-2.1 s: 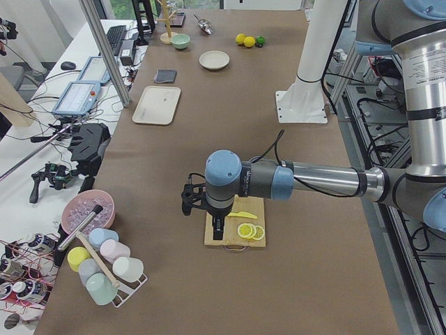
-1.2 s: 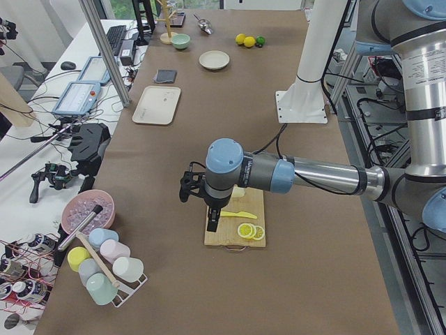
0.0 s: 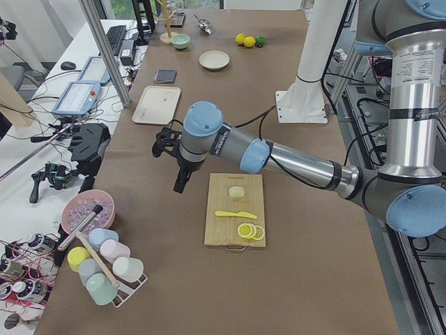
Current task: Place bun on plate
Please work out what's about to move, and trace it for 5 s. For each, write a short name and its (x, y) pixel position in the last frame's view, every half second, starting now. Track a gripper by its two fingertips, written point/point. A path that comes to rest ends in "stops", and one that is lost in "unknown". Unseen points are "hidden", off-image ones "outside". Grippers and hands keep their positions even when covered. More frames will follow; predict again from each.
round cream plate: (214, 60) (214, 60) (214, 60) (214, 60) (214, 60) (211, 62) (209, 63) (213, 77) (216, 92) (220, 106) (220, 107)
robot's left gripper: (179, 186)/(190, 163) (181, 171)/(193, 150) (182, 168)/(195, 148) (182, 167)/(195, 147) (182, 166)/(195, 146) (182, 166)/(195, 146) (181, 166)/(195, 146) (182, 167)/(195, 147) (182, 169)/(195, 149) (184, 171)/(196, 151) (197, 177)/(206, 157)
robot's right gripper: outside (230, 10)/(230, 6) (219, 32)/(221, 28) (215, 49)/(217, 44) (218, 56)/(220, 53) (220, 56)/(220, 56) (215, 58)/(216, 58) (217, 73)/(217, 73) (226, 90)/(226, 90) (229, 93)/(232, 92) (218, 73)/(226, 69)

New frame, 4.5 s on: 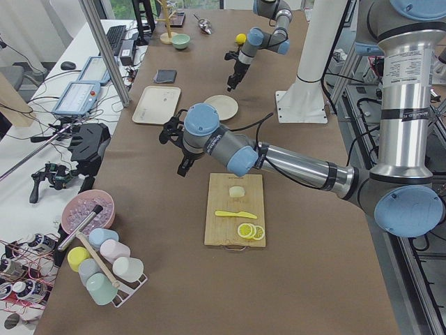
robot's left gripper: (184, 171)/(196, 151) (198, 178)/(207, 158) (223, 192)/(229, 174) (229, 203)/(234, 186) (229, 199)/(234, 185) (231, 197)/(235, 184) (233, 196)/(236, 185) (234, 178)/(234, 176) (220, 137)/(220, 136) (217, 109)/(218, 108) (224, 104)/(225, 100)
robot's right gripper: (228, 93)/(232, 91) (217, 71)/(225, 67) (211, 45)/(216, 39) (211, 32)/(214, 26) (211, 30)/(214, 23) (211, 30)/(214, 24) (212, 30)/(215, 24) (213, 26)/(215, 19) (220, 17)/(221, 10) (227, 15)/(228, 8) (227, 15)/(229, 8)

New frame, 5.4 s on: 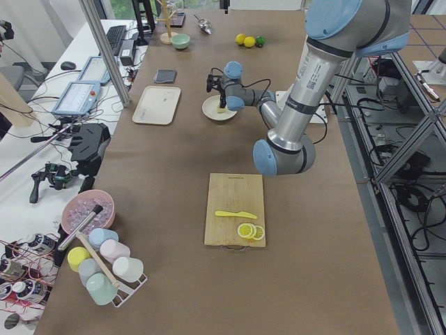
robot's left gripper: (221, 106)/(223, 94) (208, 114)/(211, 99) (180, 145)/(190, 129) (176, 196)/(190, 178) (196, 236)/(209, 215) (205, 250)/(216, 226) (203, 251)/(215, 227) (206, 251)/(216, 227) (208, 249)/(214, 223) stops
robot's right gripper: (227, 15)/(229, 8) (228, 14)/(230, 7) (233, 8)/(233, 1) (236, 4)/outside (237, 4)/outside (237, 4)/outside (236, 4)/outside (236, 4)/outside (238, 4)/outside stops

